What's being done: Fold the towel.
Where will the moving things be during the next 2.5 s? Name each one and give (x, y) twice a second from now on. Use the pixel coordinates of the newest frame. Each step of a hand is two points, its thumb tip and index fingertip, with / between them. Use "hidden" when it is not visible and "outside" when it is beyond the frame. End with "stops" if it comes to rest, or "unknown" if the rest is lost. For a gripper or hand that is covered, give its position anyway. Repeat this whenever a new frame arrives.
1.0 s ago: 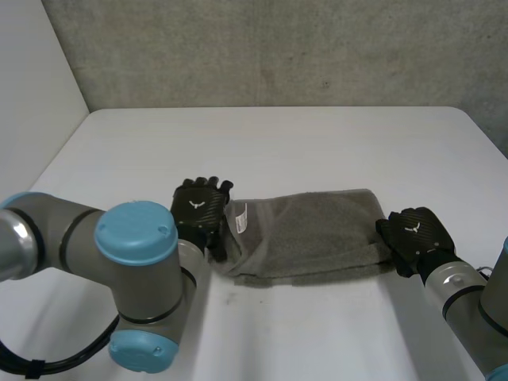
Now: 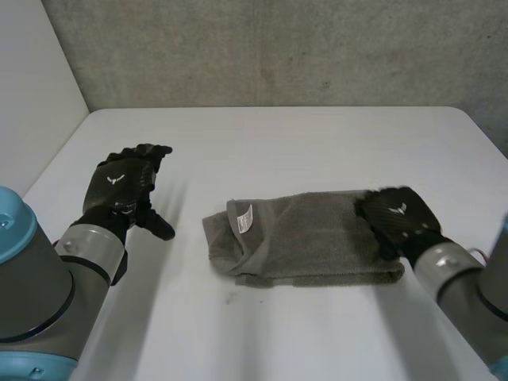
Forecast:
gray towel: (302, 238) (302, 238) (292, 238) (267, 236) (257, 237) (260, 240)
left hand: (171, 236)/(170, 149) (172, 242)/(171, 156) (172, 242)/(170, 155) (169, 231)/(166, 143) (198, 221)/(198, 137) (229, 250)/(229, 177)
right hand: (381, 250)/(360, 213) (389, 263)/(377, 235) (353, 273)/(341, 251) (258, 282)/(240, 266) (270, 252)/(250, 201) (299, 251)/(279, 184)

